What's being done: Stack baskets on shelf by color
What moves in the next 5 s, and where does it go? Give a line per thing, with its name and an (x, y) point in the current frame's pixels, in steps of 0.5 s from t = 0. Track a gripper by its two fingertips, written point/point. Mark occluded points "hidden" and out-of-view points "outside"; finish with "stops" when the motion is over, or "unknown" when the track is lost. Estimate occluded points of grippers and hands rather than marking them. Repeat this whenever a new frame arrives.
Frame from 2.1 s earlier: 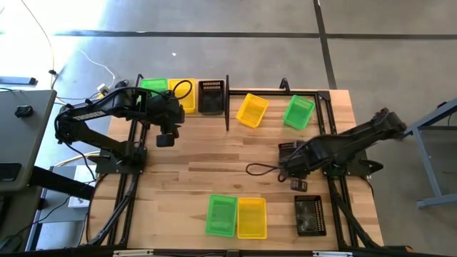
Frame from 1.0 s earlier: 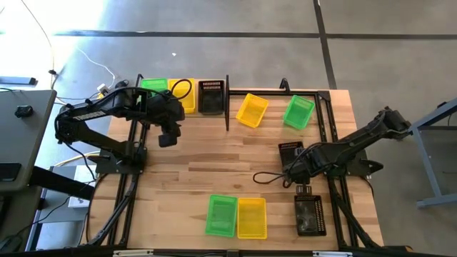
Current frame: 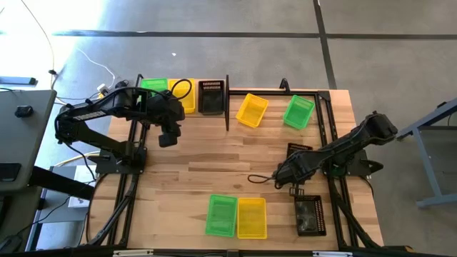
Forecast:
black plastic basket: (298, 159) (282, 159) (269, 140) (263, 117) (261, 81) (248, 57) (228, 56) (217, 73) (214, 84) (213, 89) (213, 91)
robot's right gripper: (295, 179)/(295, 178) (278, 175)/(278, 175) (263, 155)/(263, 155) (258, 131)/(258, 131) (258, 99)/(258, 99) (252, 71)/(252, 71) (226, 75)/(226, 75) (218, 92)/(218, 92) (215, 105)/(215, 105) stops

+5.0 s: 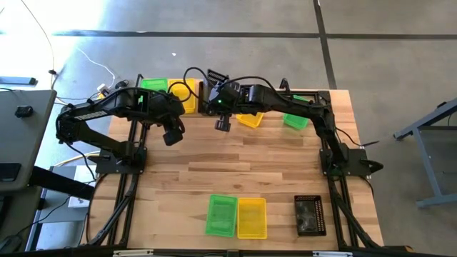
robot's left gripper: (178, 118)/(181, 123) (178, 118)/(181, 123) (178, 118)/(180, 123) (178, 118)/(180, 124) (178, 118)/(180, 123) (178, 118)/(180, 123) (178, 117)/(180, 123) (178, 116)/(180, 122) (179, 126)/(181, 131) (181, 140)/(181, 146) (189, 156)/(188, 162)
robot's right gripper: (217, 107)/(217, 107) (216, 108)/(217, 103) (215, 97)/(217, 92) (219, 77)/(222, 73) (219, 78)/(221, 75) (216, 77)/(218, 73) (219, 81)/(221, 77) (217, 78)/(220, 75) (229, 95)/(231, 91) (243, 113)/(246, 108) (241, 121)/(243, 117)

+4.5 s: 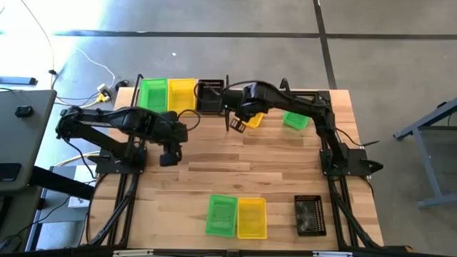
green plastic basket: (221, 216) (221, 216) (221, 216) (221, 216) (221, 216) (221, 216) (221, 216) (219, 212) (209, 194) (199, 176) (188, 154)
robot's left gripper: (181, 140)/(181, 146) (189, 156)/(188, 162) (198, 175)/(196, 182) (208, 194)/(206, 201) (214, 209)/(212, 216) (214, 223)/(213, 229) (214, 231)/(213, 237) (215, 230)/(213, 237) (214, 230)/(214, 231) (199, 208)/(199, 208) (182, 171)/(182, 171)
robot's right gripper: (243, 113)/(246, 108) (241, 121)/(243, 117) (244, 113)/(246, 108) (253, 106)/(256, 102) stops

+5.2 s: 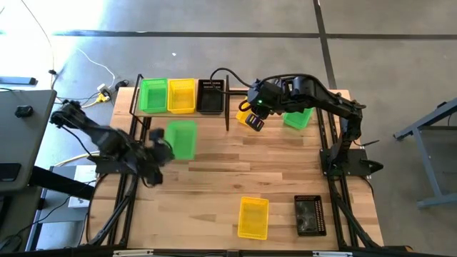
green plastic basket: (180, 140) (164, 115) (153, 97) stops
robot's left gripper: (175, 157)/(175, 157) (158, 131)/(158, 131) (148, 116)/(148, 116) (148, 107)/(148, 107) (152, 106)/(152, 106) (150, 104)/(150, 105) (146, 100)/(148, 106) (151, 97)/(155, 103) (153, 98)/(156, 102) (155, 100)/(158, 102) (153, 102)/(155, 103)

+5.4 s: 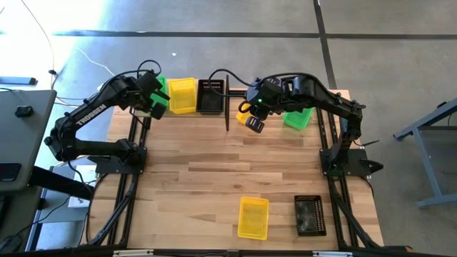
yellow plastic basket: (253, 218) (253, 218) (253, 218) (253, 218) (253, 218) (253, 218) (253, 218) (253, 218) (253, 218) (250, 215) (239, 197)
robot's left gripper: (145, 104)/(146, 105) (140, 106)/(141, 106) (136, 104)/(136, 104) (159, 110)/(160, 110) (177, 126)/(178, 127) (178, 139)/(179, 142) (176, 148)/(177, 154) (175, 151)/(175, 156) (175, 151)/(175, 156) (175, 151)/(175, 156) (172, 145)/(173, 151)
robot's right gripper: (250, 109)/(253, 104) (251, 109)/(253, 104) (251, 110)/(253, 105) (248, 128)/(250, 123) (248, 170)/(250, 165) (251, 211)/(253, 204) (254, 235)/(254, 226) (257, 243)/(257, 235) (259, 240)/(260, 233) (258, 234)/(258, 234) (246, 218)/(246, 218)

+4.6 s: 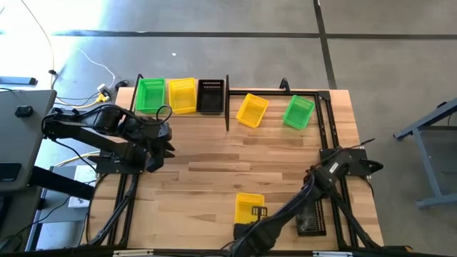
yellow plastic basket: (249, 214) (236, 193) (224, 163) (215, 150) (214, 149) (216, 154) (216, 155) (216, 154) (215, 155) (210, 153) (205, 151)
robot's left gripper: (175, 151)/(175, 156) (173, 142)/(174, 148) (172, 135)/(176, 139) (174, 138)/(178, 140) (185, 142)/(189, 143) (189, 146)/(193, 146) (196, 150)/(201, 150) (199, 151)/(204, 151) (201, 150)/(203, 150) (203, 148)/(203, 148) (199, 143)/(200, 143)
robot's right gripper: (256, 232)/(256, 232) (244, 213)/(244, 213) (232, 182)/(232, 182) (224, 166)/(224, 166) (224, 165)/(224, 165) (228, 172)/(228, 172) (227, 172)/(227, 172) (226, 170)/(226, 170) (226, 171)/(226, 171) (225, 171)/(225, 171) (225, 174)/(226, 167)

